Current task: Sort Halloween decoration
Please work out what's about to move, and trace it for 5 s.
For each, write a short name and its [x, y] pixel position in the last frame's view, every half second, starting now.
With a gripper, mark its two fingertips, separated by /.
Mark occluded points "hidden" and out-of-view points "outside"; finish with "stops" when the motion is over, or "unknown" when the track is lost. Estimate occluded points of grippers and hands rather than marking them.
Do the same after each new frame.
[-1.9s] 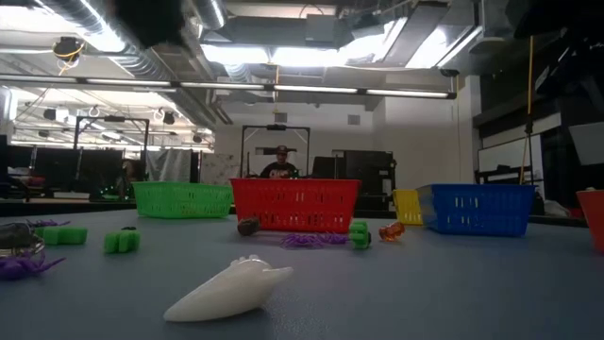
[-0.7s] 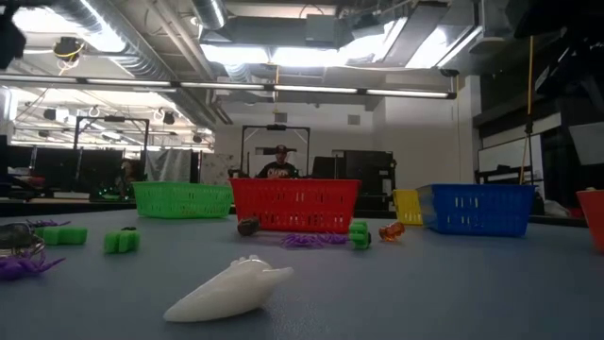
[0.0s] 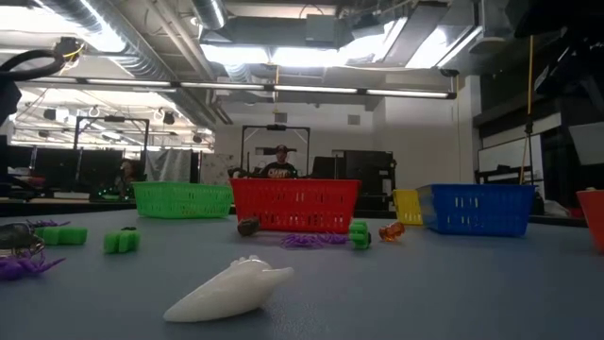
robot's left gripper: outside outside outside outside [4, 203]/[1, 196] [191, 195]/[196, 193] [222, 173]/[227, 171] [210, 163]/[215, 163] [204, 163]/[210, 164] stops
robot's right gripper: outside outside outside outside outside outside outside/[602, 104] [597, 82]/[566, 109] [529, 77]/[508, 99] [485, 10]/[453, 33] [425, 81]/[389, 79]

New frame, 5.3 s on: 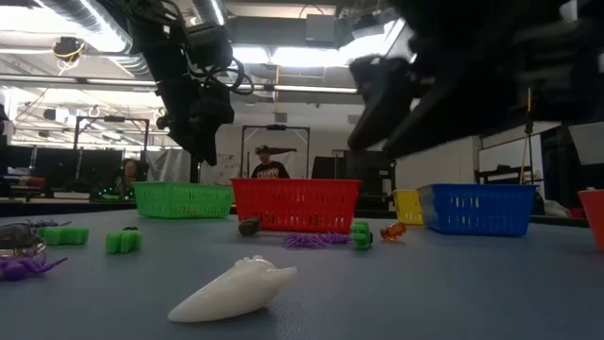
green Halloween eraser: [360, 235] [356, 235] [350, 235] [346, 214] [344, 187] [387, 151] [498, 102] hidden hidden hidden hidden
robot's right gripper: [383, 146]/[352, 140] [383, 238]/[352, 225] [368, 245]/[350, 236] [361, 243]/[350, 237] [366, 233]/[354, 227] [360, 130]/[349, 130] [472, 29]/[454, 43] outside outside outside outside

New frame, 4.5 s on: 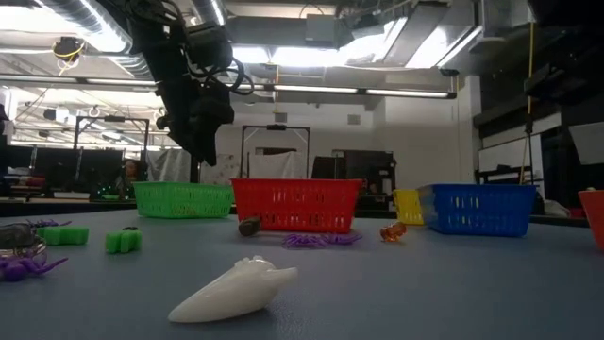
robot's left gripper: [204, 162]/[214, 164] [204, 162]/[214, 164] [205, 162]/[215, 163] [246, 147]/[254, 138] [282, 98]/[282, 78] [273, 102]/[268, 84] [267, 177]/[262, 175] [256, 228]/[250, 235] [254, 233]/[249, 240] stops

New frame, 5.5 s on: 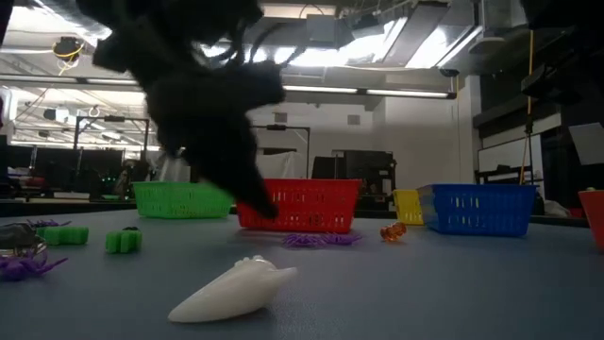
robot's left gripper: [270, 214]/[270, 216] [345, 128]/[348, 125] [324, 156]/[327, 156] [319, 161]/[321, 161] [317, 160]/[323, 162] [326, 152]/[334, 152] [326, 98]/[330, 88] [258, 67]/[236, 38] [234, 43]/[198, 3] stops
robot's right gripper: outside outside outside outside outside outside/[582, 137] [557, 18]/[501, 64] [397, 52]/[374, 83] [332, 169]/[336, 173] [333, 215]/[338, 211] [334, 216]/[340, 211]

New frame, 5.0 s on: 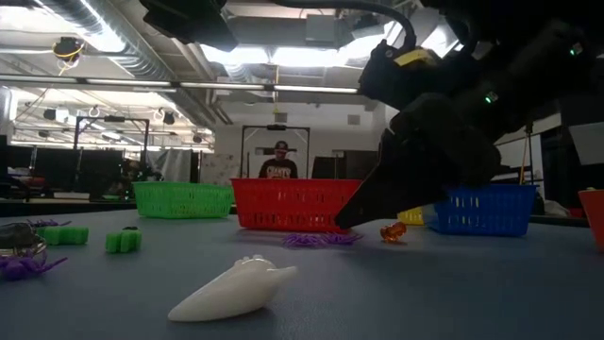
purple toy spider: [338, 239] [340, 241] hidden hidden hidden hidden [303, 246] stops
purple toy spider: [303, 241] [303, 241] [303, 241] [303, 241] [303, 241] [303, 241] [287, 240] [284, 240] stops
robot's right gripper: [334, 216]/[340, 211] [333, 230]/[339, 222] [334, 240]/[339, 230] [335, 241]/[340, 232] [338, 240]/[339, 237] [339, 242]/[340, 240] [342, 176]/[341, 177] [352, 143]/[351, 146] [333, 89]/[329, 105] [309, 139]/[306, 157] [298, 230]/[301, 227]

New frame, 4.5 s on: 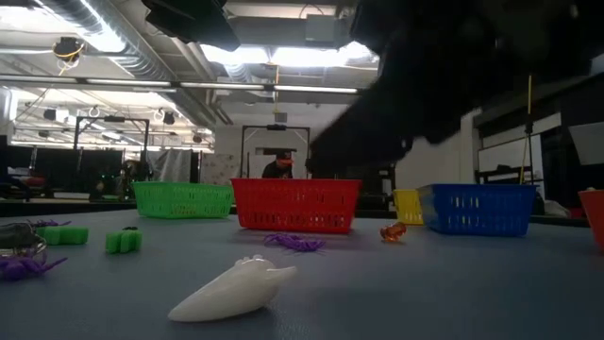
purple toy spider: [303, 246] [299, 246] [295, 246] [291, 246] [288, 246] [288, 246] [290, 244] [289, 241] [288, 238] stops
robot's right gripper: [309, 139]/[306, 157] [298, 230]/[301, 227] [298, 247]/[302, 240] [271, 214]/[276, 210] [279, 237]/[281, 225] [279, 236]/[280, 225] [270, 221]/[270, 213] [282, 240]/[280, 227] [287, 247]/[286, 236] [285, 249]/[286, 241] [285, 246]/[286, 242]

